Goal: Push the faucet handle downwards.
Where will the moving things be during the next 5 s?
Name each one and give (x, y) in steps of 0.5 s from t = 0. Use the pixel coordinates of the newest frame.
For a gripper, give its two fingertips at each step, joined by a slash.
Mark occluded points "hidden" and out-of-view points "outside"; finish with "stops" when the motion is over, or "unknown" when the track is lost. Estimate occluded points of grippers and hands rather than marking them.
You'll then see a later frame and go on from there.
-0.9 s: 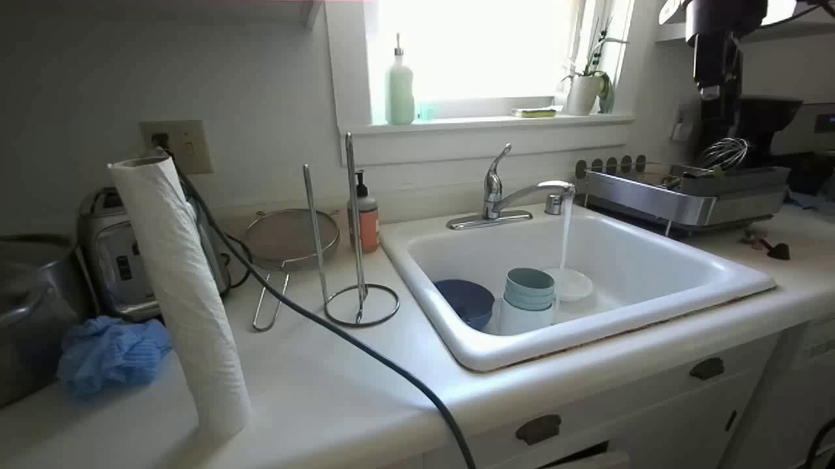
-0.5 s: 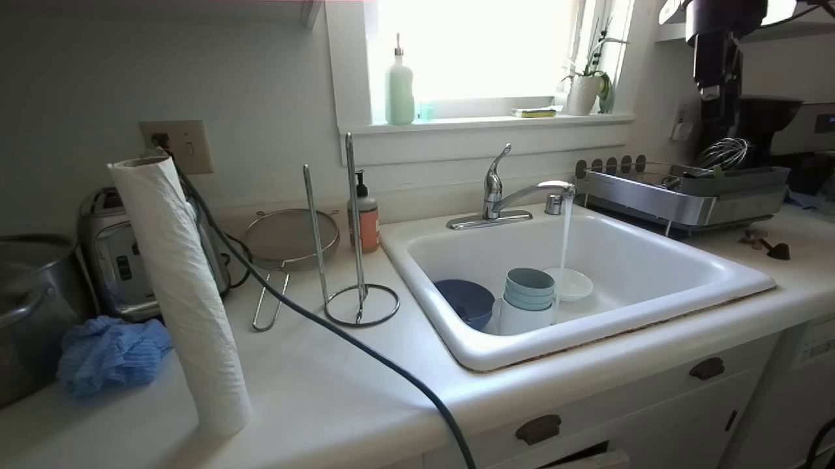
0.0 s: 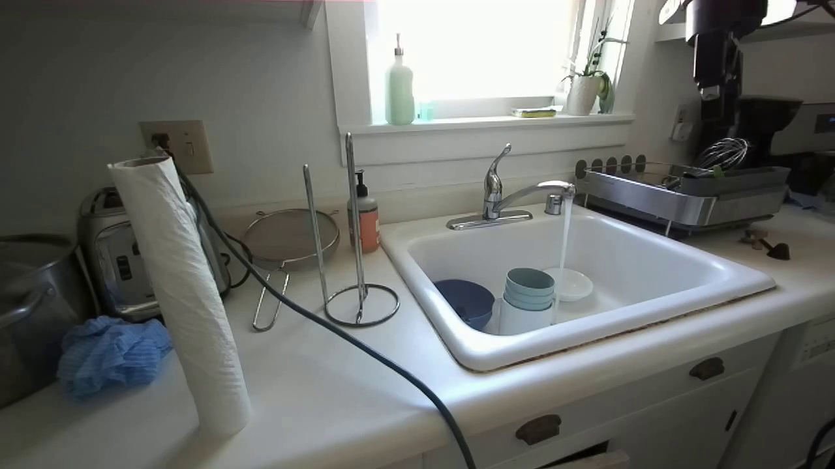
gripper: (726, 128)/(712, 122) (663, 132)/(638, 132) (569, 137)/(544, 140) (535, 142)/(509, 146) (534, 140)/(508, 145) (523, 147)/(498, 151) (509, 156)/(492, 159) (505, 154)/(497, 155) (515, 162)/(508, 163) (525, 170)/(516, 174) (570, 171)/(547, 180)

